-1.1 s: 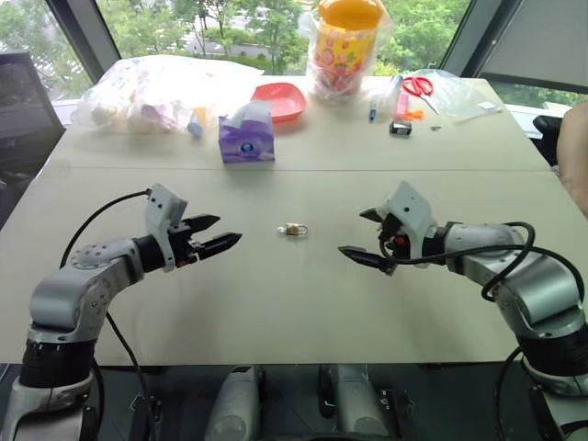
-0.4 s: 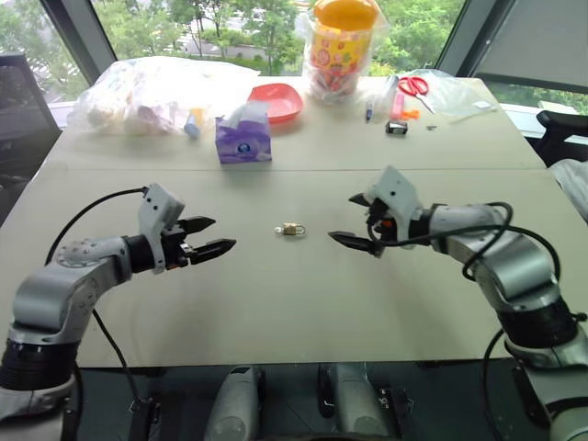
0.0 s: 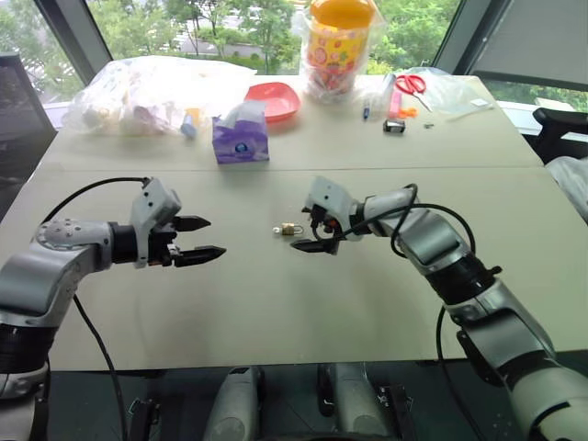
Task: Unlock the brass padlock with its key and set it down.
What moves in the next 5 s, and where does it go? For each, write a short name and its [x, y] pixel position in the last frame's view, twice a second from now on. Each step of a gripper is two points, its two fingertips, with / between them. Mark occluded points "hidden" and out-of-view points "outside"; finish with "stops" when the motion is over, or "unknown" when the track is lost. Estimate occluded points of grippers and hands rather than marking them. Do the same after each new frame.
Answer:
brass padlock: [291, 229] [288, 229] [288, 216] [285, 189] stops
small silver key: [277, 230] [274, 230] [275, 215] [270, 188] [273, 188] [274, 193] [271, 195] [270, 191] [271, 190] hidden hidden
left gripper: [211, 223]/[227, 250] [218, 232]/[234, 257] [226, 207]/[243, 223] [262, 182]/[269, 189] [272, 185]/[275, 188] [273, 190]/[276, 193] [271, 193]/[275, 197] [271, 187]/[278, 198] [279, 187]/[285, 195] stops
right gripper: [301, 210]/[289, 244] [286, 217]/[278, 239] [283, 209]/[280, 219] [278, 181]/[276, 194] [280, 181]/[278, 194] [282, 186]/[280, 198] [279, 188]/[278, 201] [280, 184]/[279, 198] [281, 183]/[280, 198] [293, 171]/[284, 195] [311, 153]/[290, 192]

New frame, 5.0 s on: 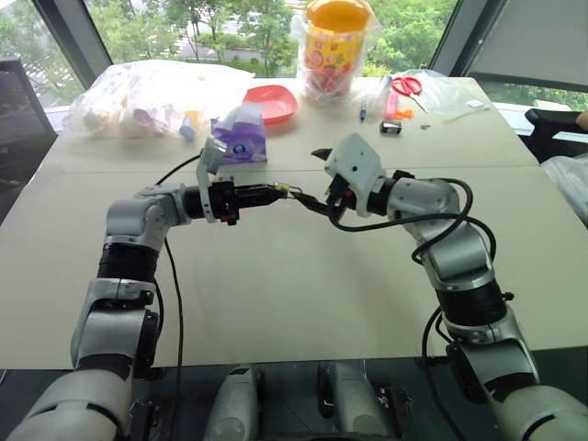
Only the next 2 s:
brass padlock: [287, 191] [281, 199] [282, 203] [300, 211] [328, 226]
left gripper: [279, 187]/[285, 194] [274, 194]/[281, 201] [275, 195]/[282, 202] [297, 202]/[303, 208] [334, 216]/[336, 220]
right gripper: [311, 153]/[290, 192] [307, 165]/[286, 200] [311, 188]/[291, 220] [335, 198]/[316, 232] [366, 224]/[349, 261]

